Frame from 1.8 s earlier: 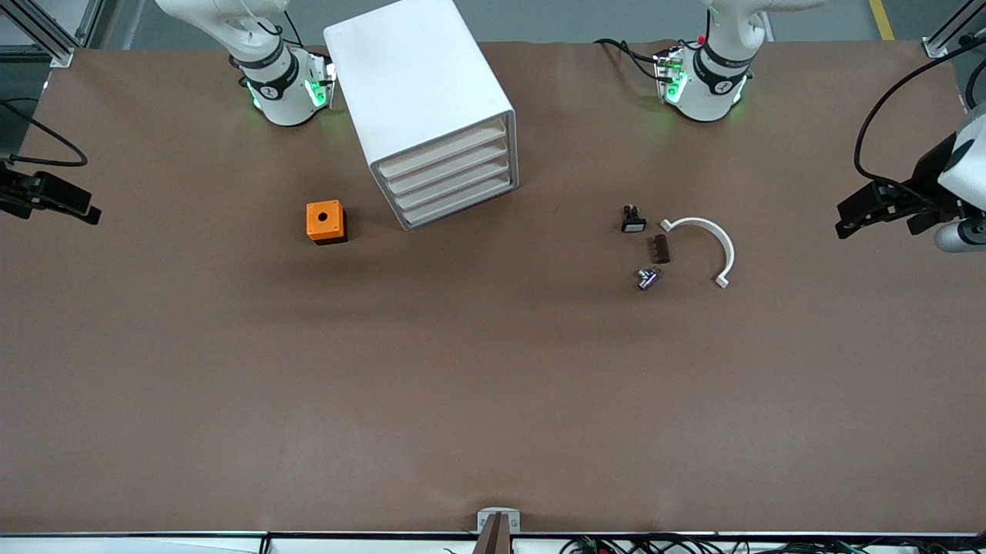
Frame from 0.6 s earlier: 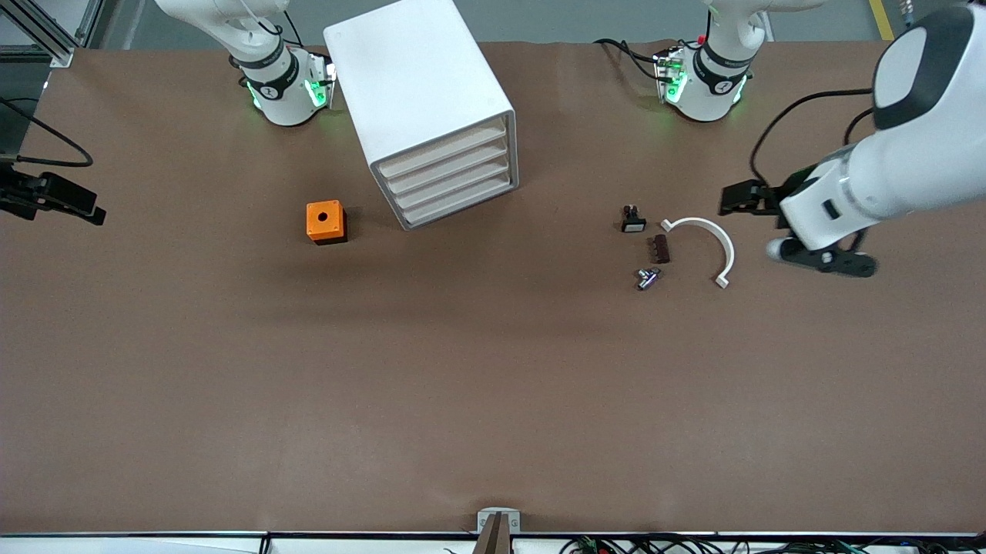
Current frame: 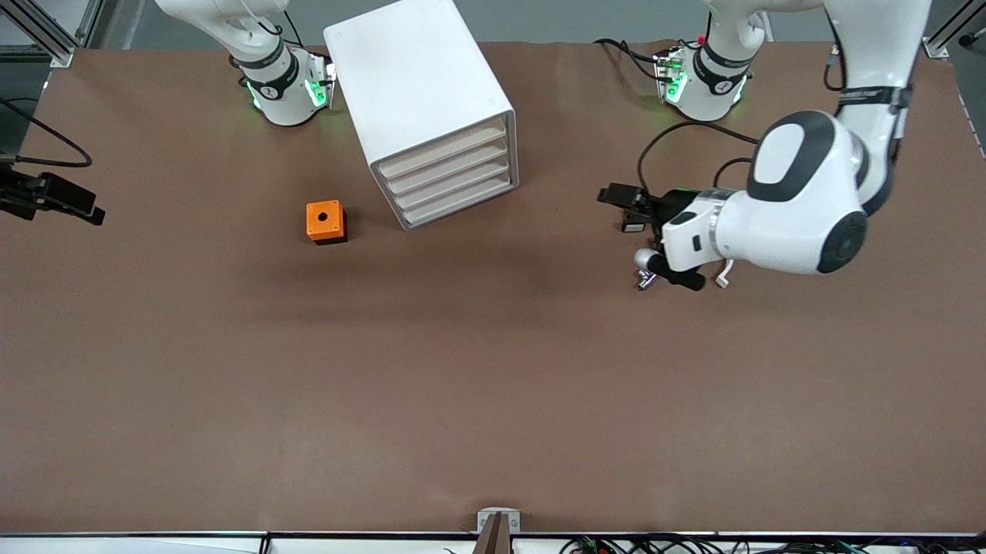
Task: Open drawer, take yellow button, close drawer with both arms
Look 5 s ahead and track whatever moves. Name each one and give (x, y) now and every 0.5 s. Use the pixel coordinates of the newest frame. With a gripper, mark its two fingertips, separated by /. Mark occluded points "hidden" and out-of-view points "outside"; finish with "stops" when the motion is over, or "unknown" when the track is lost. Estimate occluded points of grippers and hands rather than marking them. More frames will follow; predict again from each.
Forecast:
white drawer: (422, 95) (422, 95) (422, 95) (422, 95) (422, 95) (422, 95) (422, 95) (422, 95) (422, 95) (429, 111) (444, 147)
robot's left gripper: (600, 197)/(636, 215) (533, 187)/(556, 207) (511, 166)/(525, 187) (480, 150)/(491, 171) (462, 145)/(470, 162) (457, 148)/(464, 163) (450, 146)/(457, 161) (442, 146)/(447, 156) (441, 149)/(442, 153) (442, 152)/(444, 156) (465, 195)/(466, 199)
robot's right gripper: (37, 214)/(100, 219) (42, 222)/(106, 226) (98, 243)/(159, 247) (154, 233)/(213, 243) (184, 226)/(241, 239) (181, 227)/(238, 242) (181, 227)/(239, 242) (182, 227)/(239, 241) (187, 224)/(243, 241) (231, 211)/(285, 232) (265, 208)/(316, 234)

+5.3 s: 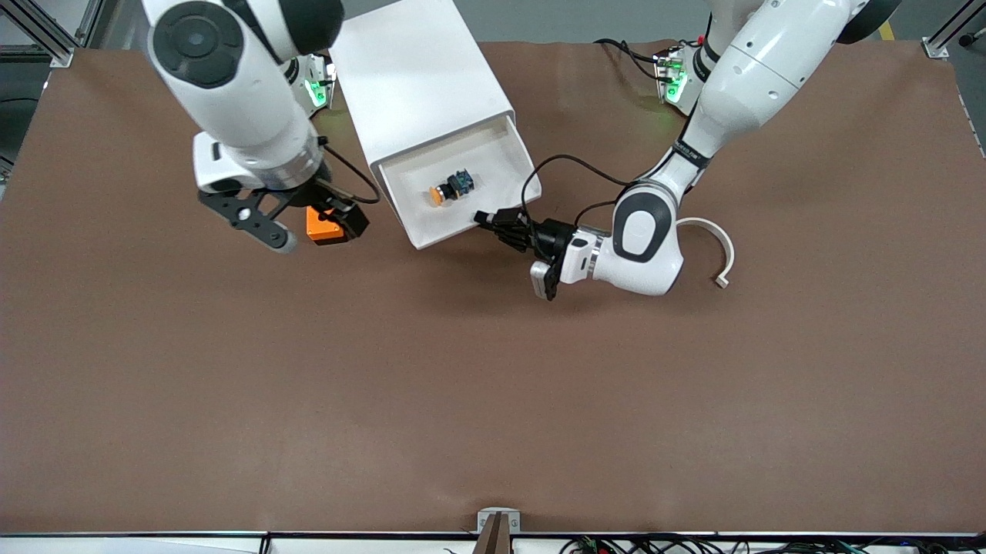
yellow push button: (451, 188) (455, 193) (457, 197) (457, 198) (456, 199) (456, 200) (456, 201) (440, 204) (353, 230) (248, 264) (189, 293)
robot's left gripper: (474, 218)/(476, 221) (483, 228)/(488, 235) (512, 246)/(531, 257) (547, 262)/(581, 271) (586, 271)/(629, 286) (595, 283)/(640, 288) (606, 304)/(652, 297) (601, 305)/(647, 295) (574, 301)/(619, 285) (520, 289)/(561, 270) (483, 260)/(524, 244)
robot's right gripper: (307, 202)/(354, 231) (386, 193)/(425, 226) (419, 192)/(452, 227) (433, 182)/(458, 222) (441, 173)/(465, 213) (444, 175)/(468, 213) (452, 184)/(467, 206) (452, 196)/(463, 213) (362, 215)/(378, 232) (241, 252)/(262, 261) (181, 290)/(202, 293)

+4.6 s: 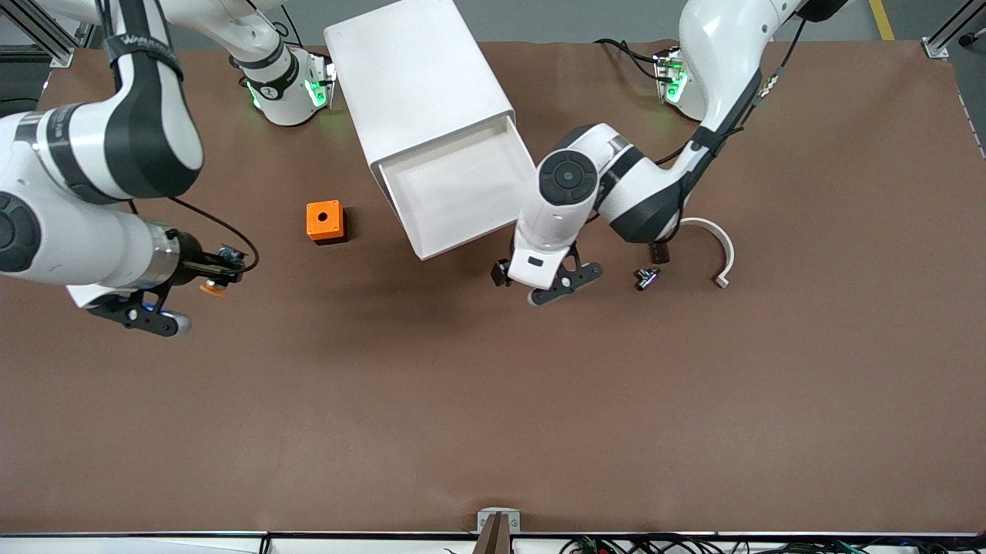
white drawer: (459, 177) (452, 163) (440, 137) (426, 104) (422, 96) stops
yellow push button: (220, 274) (177, 301) (142, 320) (135, 333) (132, 339) (128, 339) (133, 338) stops
robot's left gripper: (506, 281)/(547, 263) (474, 251)/(516, 236) (445, 215)/(485, 201) (428, 189)/(468, 175) (421, 184)/(460, 171) (441, 221)/(482, 208) (505, 287)/(549, 277) (579, 318)/(625, 315) (667, 316)/(719, 318) (749, 289)/(807, 288) (800, 243)/(862, 237)
robot's right gripper: (218, 263)/(240, 269) (169, 299)/(189, 301) (137, 313)/(157, 313) (127, 330)/(147, 328) (123, 336)/(142, 335) (120, 335)/(138, 334) (124, 333)/(144, 332) (91, 341)/(137, 338) (73, 319)/(127, 319) (75, 265)/(135, 269) (46, 250)/(109, 256)

